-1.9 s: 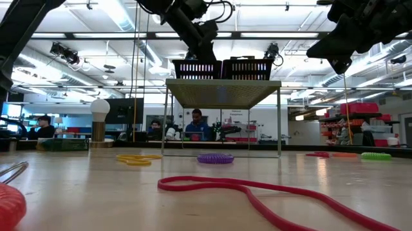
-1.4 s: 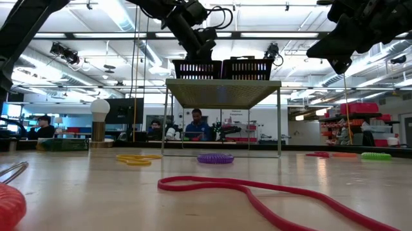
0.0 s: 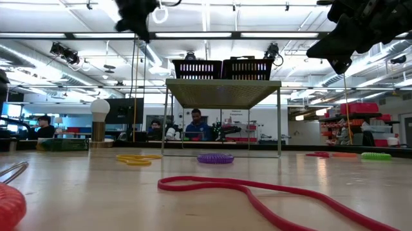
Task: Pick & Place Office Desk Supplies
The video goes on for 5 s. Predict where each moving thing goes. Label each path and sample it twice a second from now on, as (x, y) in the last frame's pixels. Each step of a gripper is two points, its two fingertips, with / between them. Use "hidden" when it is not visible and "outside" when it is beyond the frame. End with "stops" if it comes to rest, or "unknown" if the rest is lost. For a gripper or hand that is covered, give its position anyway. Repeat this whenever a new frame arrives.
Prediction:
robot's left gripper: (150, 43)/(150, 43) (108, 95)/(108, 95) (84, 126)/(92, 127) (67, 140)/(75, 143) (69, 137)/(74, 140) (66, 140)/(69, 142) (76, 135)/(76, 135) (76, 95)/(76, 95) (81, 110)/(83, 110) (75, 130)/(83, 131) (72, 139)/(78, 136)

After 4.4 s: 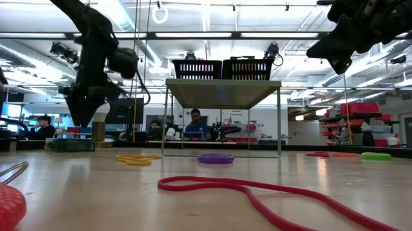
Crayola crayon box: (70, 145) (69, 146) (68, 146) (77, 147) (79, 147) (81, 147) (82, 146) (80, 136) (79, 126) (76, 83) (128, 64)
robot's left gripper: (77, 126)/(84, 127) (71, 140)/(78, 138) (60, 141)/(65, 138) (73, 140)/(73, 139) (64, 122)/(64, 121) (67, 141)/(75, 137) (71, 151)/(77, 147) (73, 143)/(73, 143) (75, 116)/(75, 116) (82, 74)/(82, 74) (121, 47)/(121, 47)
robot's right gripper: (308, 54)/(307, 56) (308, 54)/(307, 56) (308, 54)/(307, 56) (308, 54)/(307, 56) (308, 54)/(307, 56) (308, 54)/(307, 56) (308, 54)/(307, 56) (308, 54)/(307, 56) (308, 54)/(307, 56) (308, 54)/(307, 55) (302, 20)/(302, 23)

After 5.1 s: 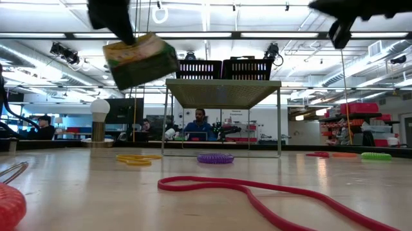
Crayola crayon box: (142, 61) (195, 93) (220, 110) (227, 119) (238, 124) (239, 124) (240, 124) (241, 125) (240, 98) (244, 18) (240, 11)
robot's left gripper: (132, 45)/(132, 45) (188, 61)/(188, 61) (214, 90)/(214, 90) (220, 87)/(220, 87) (229, 95)/(229, 95) (232, 94)/(232, 94) (232, 94)/(232, 94) (235, 93)/(235, 94) (212, 51)/(218, 50) outside outside
robot's right gripper: (309, 7)/(309, 8) outside (324, 4)/(324, 5) (331, 60)/(325, 71) (330, 67)/(319, 82) (288, 82)/(283, 104) (263, 105)/(262, 124) (251, 102)/(251, 112) (252, 92)/(250, 100) outside outside

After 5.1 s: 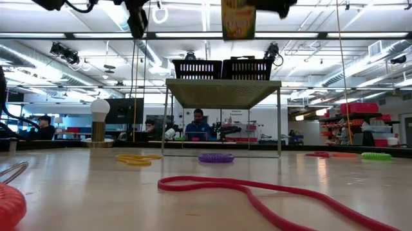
Crayola crayon box: (239, 13) (241, 42) (241, 59) (243, 61) (245, 63) stops
robot's left gripper: outside outside (181, 2)/(181, 2) (181, 3)/(181, 3) (181, 3)/(181, 3) (181, 3)/(181, 3) (181, 4)/(181, 4) (180, 10)/(180, 9) (180, 13)/(180, 12) stops
robot's right gripper: (247, 2)/(247, 7) (251, 43)/(251, 46) (249, 54)/(249, 56) (249, 57)/(249, 59) (248, 57)/(249, 59) (246, 50)/(248, 52) (253, 35)/(256, 37) (251, 46)/(251, 46) (241, 71)/(241, 71) (246, 73)/(246, 73) (243, 74)/(243, 74)

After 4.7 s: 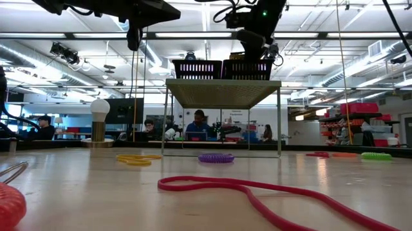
robot's left gripper: (180, 15)/(180, 15) (179, 17)/(179, 16) (179, 17)/(179, 17) (179, 18)/(179, 18) (178, 24)/(178, 23) (164, 49)/(164, 49) (117, 107)/(117, 106) (113, 149)/(116, 146) (128, 142)/(131, 139) (143, 133)/(145, 131) (151, 127)/(151, 126)
robot's right gripper: (246, 73)/(246, 73) (243, 78)/(243, 78) (244, 79)/(245, 78) (243, 77)/(243, 77) (243, 58)/(243, 58) (263, 29)/(263, 30) (305, 49)/(305, 50) (338, 88)/(338, 88) (393, 118)/(393, 118) outside outside

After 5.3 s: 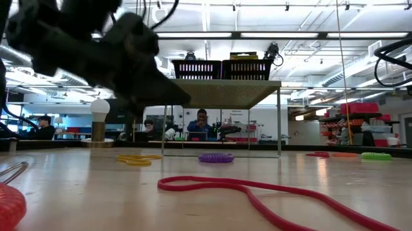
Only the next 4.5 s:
pink rubber band: hidden hidden (393, 58) hidden (225, 45) hidden hidden hidden hidden hidden
robot's left gripper: (188, 100)/(188, 100) (189, 106)/(189, 106) (154, 90)/(154, 90) (141, 70)/(141, 70) (129, 59)/(129, 58) (135, 57)/(135, 56) (136, 58)/(137, 57) (137, 60)/(137, 60) (129, 86)/(129, 86) (132, 100)/(132, 100)
robot's right gripper: outside outside (372, 57)/(372, 57) outside (220, 40)/(220, 40) (216, 80)/(217, 80) (218, 76)/(221, 75) (249, 36)/(250, 36) (284, 34)/(285, 34) (301, 84)/(302, 84)

